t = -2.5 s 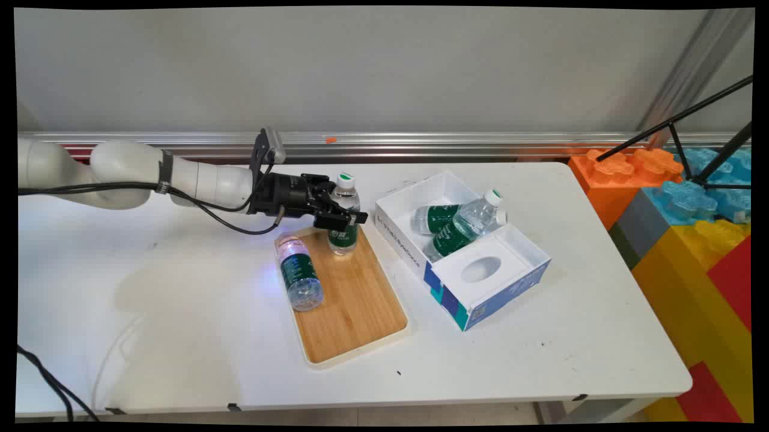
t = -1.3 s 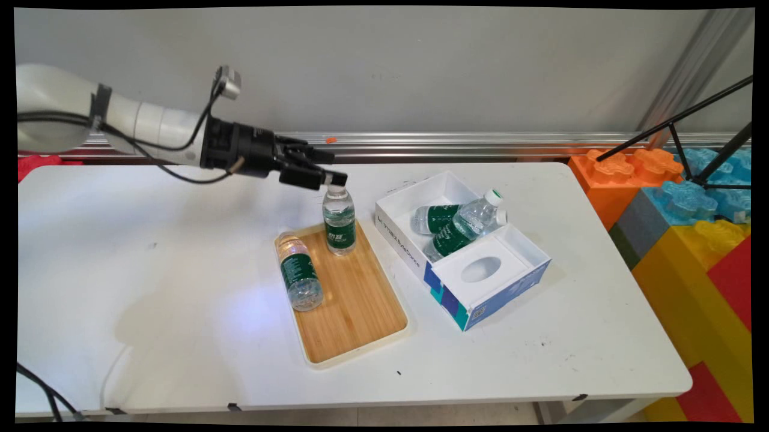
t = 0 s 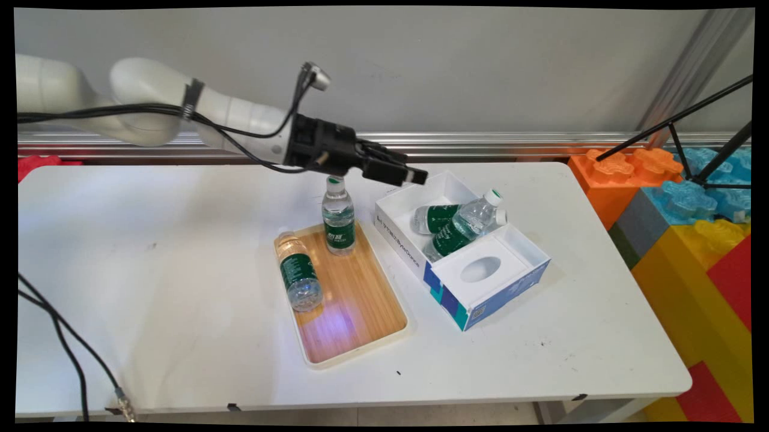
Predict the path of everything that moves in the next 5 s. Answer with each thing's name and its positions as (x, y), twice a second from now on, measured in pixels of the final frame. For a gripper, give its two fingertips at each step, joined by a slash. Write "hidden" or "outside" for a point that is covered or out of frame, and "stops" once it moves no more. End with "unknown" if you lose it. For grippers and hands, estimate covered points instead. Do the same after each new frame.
black robot gripper: (425, 178)/(406, 158) (436, 194)/(417, 172) (447, 210)/(429, 186) (458, 223)/(441, 197) (471, 224)/(454, 198) (484, 223)/(466, 196) (486, 228)/(470, 200) (484, 232)/(469, 204) (485, 233)/(471, 208) (486, 231)/(475, 212) (488, 227)/(477, 208)

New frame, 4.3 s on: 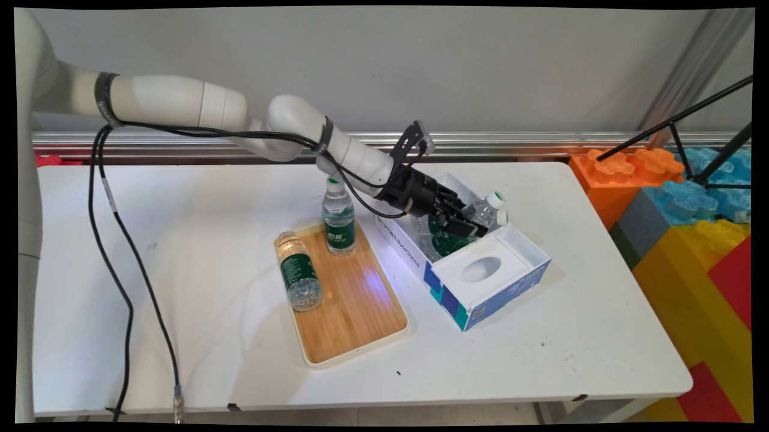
green-label water bottle: (463, 228) (464, 226) (464, 220) (464, 205) (461, 190) (447, 187) (417, 202) (397, 220) (379, 238) (360, 253) (352, 257)
black robot gripper: (485, 232)/(475, 212) (487, 229)/(476, 210) (489, 221)/(478, 202) (490, 205)/(479, 187) (487, 187)/(476, 170) (472, 184)/(461, 166) (441, 199)/(433, 179) (421, 218)/(413, 197) (401, 236)/(394, 215) (382, 251)/(376, 229) (372, 253)/(368, 232)

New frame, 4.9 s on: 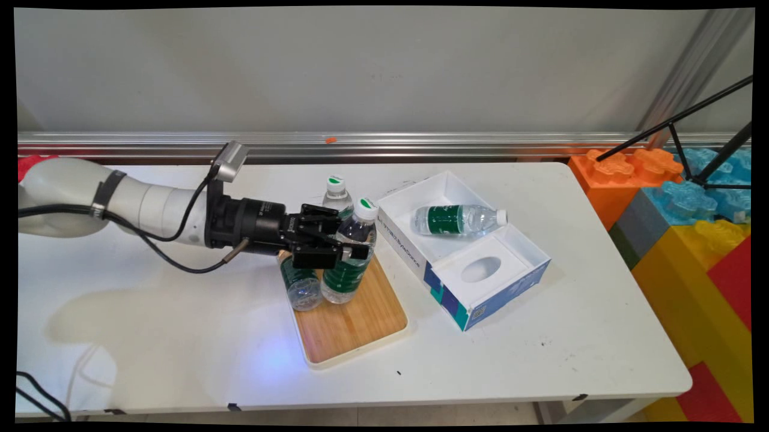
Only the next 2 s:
green-label water bottle: (348, 256) (363, 260) (374, 272) (385, 284) (393, 293)
black robot gripper: (368, 252)/(364, 230) (382, 258)/(378, 236) (393, 270)/(388, 248) (404, 282)/(398, 260) (412, 292)/(405, 269)

